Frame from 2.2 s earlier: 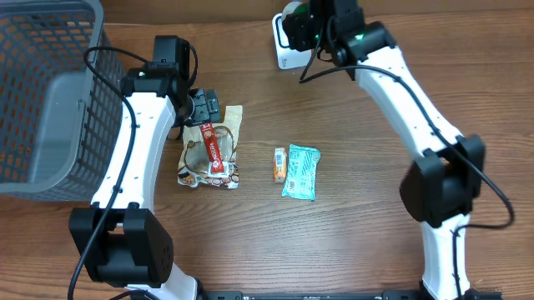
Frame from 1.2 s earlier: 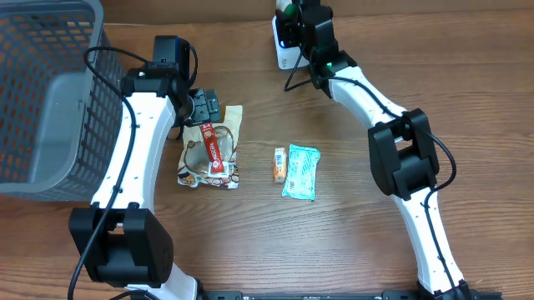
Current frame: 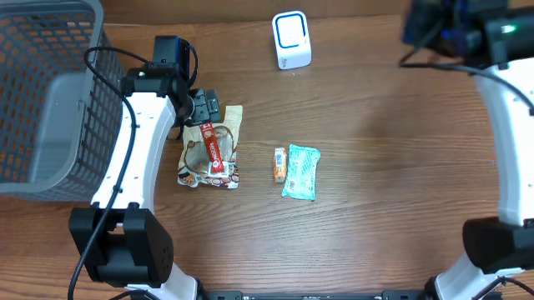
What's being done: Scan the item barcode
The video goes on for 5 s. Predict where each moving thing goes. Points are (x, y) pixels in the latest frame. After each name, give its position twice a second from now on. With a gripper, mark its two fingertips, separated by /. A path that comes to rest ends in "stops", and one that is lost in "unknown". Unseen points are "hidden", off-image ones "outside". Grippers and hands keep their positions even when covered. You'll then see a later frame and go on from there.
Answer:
jar with green lid: hidden (448, 127) (436, 148) stops
robot's right gripper: (414, 32)/(447, 39) (437, 122)/(462, 134) (419, 149)/(447, 163) (427, 115)/(467, 134) (347, 124)/(361, 125) (278, 162)/(293, 159) (273, 166)/(289, 162) (271, 164)/(287, 161) (264, 161)/(280, 158) (289, 156)/(289, 156) (292, 165)/(292, 165)

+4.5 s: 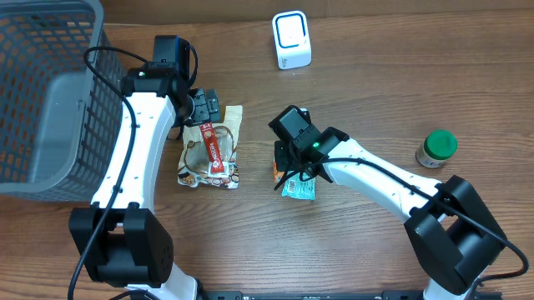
small orange packet: (279, 165) (279, 165) (268, 165) (255, 165) (253, 165) (252, 166) (251, 166) (252, 166) (258, 161) (276, 142) (310, 122)
robot's right gripper: (289, 156)/(289, 156) (292, 165)/(292, 165) (270, 170)/(270, 170) (265, 160)/(272, 159) (263, 157)/(274, 157) (261, 166)/(271, 166) (260, 165)/(271, 165) (260, 165)/(271, 165) (264, 167)/(264, 167) (283, 130)/(283, 130) (315, 123)/(315, 123)

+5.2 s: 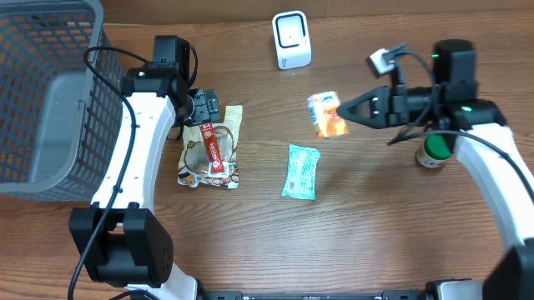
small orange packet: (327, 115) (333, 116) (339, 102) (344, 66) (336, 36) hidden hidden hidden hidden hidden hidden
robot's right gripper: (338, 113)/(337, 113) (350, 114)/(350, 114) (346, 109)/(346, 109) (359, 95)/(359, 95) (339, 32)/(339, 32) (309, 34)/(309, 34) (301, 10)/(301, 10) (296, 22)/(296, 22) (303, 27)/(303, 27) (374, 28)/(374, 28) (397, 109)/(397, 109)

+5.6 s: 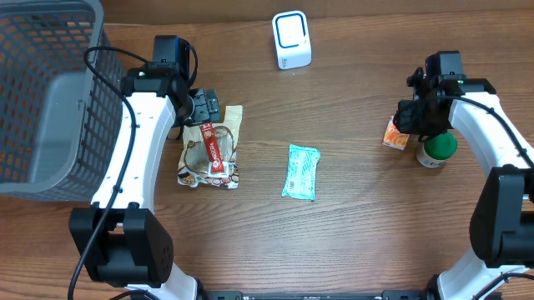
robot's left gripper: (172, 124)/(212, 114) (172, 124)/(212, 114) (172, 124)/(212, 114) (172, 124)/(212, 114) (172, 124)/(212, 114) (172, 124)/(212, 114) (173, 110)/(213, 99) (243, 131)/(244, 131) (274, 157)/(275, 157) (278, 171)/(279, 171) (282, 172)/(282, 172)
robot's right gripper: (398, 125)/(409, 126) (354, 141)/(362, 142) (324, 187)/(324, 187) (290, 187)/(294, 187) (281, 168)/(289, 169) (304, 168)/(329, 172) (303, 168)/(332, 174) (304, 170)/(332, 176) (303, 169)/(331, 176) (301, 163)/(327, 170) (303, 164)/(319, 170)

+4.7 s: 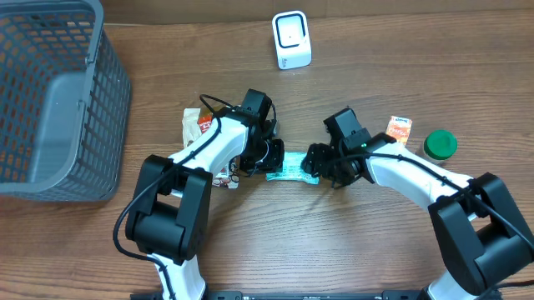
teal wipes pack: (293, 166) (294, 166) (295, 166) (297, 165) (300, 166) (311, 166) (318, 164) (330, 110) hidden hidden (306, 13)
robot's left gripper: (280, 172)/(280, 172) (282, 172)/(282, 171) (281, 172)/(284, 171) (275, 168)/(282, 167) (214, 123)/(243, 116) (167, 125)/(202, 114) stops
robot's right gripper: (304, 167)/(326, 174) (305, 165)/(317, 170) (307, 168)/(311, 169) (307, 168)/(308, 169) (310, 163)/(311, 162) (334, 160)/(335, 159) (334, 161)/(335, 161) (347, 118)/(348, 117) (342, 27)/(343, 26) (316, 21)/(317, 20) (311, 10)/(312, 9)

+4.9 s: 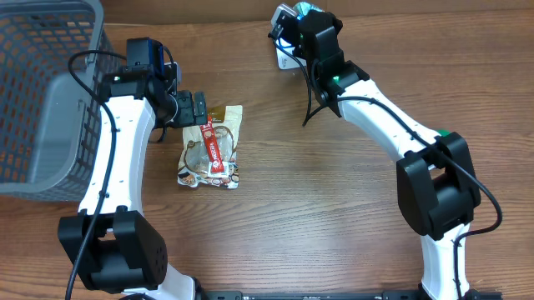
teal wipes pack: (309, 17) (297, 13) (293, 22) (295, 25) (299, 37) (302, 20) (327, 129) (335, 139) (342, 149) stops
robot's right gripper: (312, 14)/(313, 13) (300, 10)/(300, 9) (298, 14)/(299, 13) (301, 25)/(301, 24) (303, 33)/(303, 32) (310, 22)/(311, 21) (338, 123)/(339, 122) (357, 134)/(358, 133) (347, 126)/(363, 115) (329, 123)/(332, 123) (328, 146)/(329, 147)

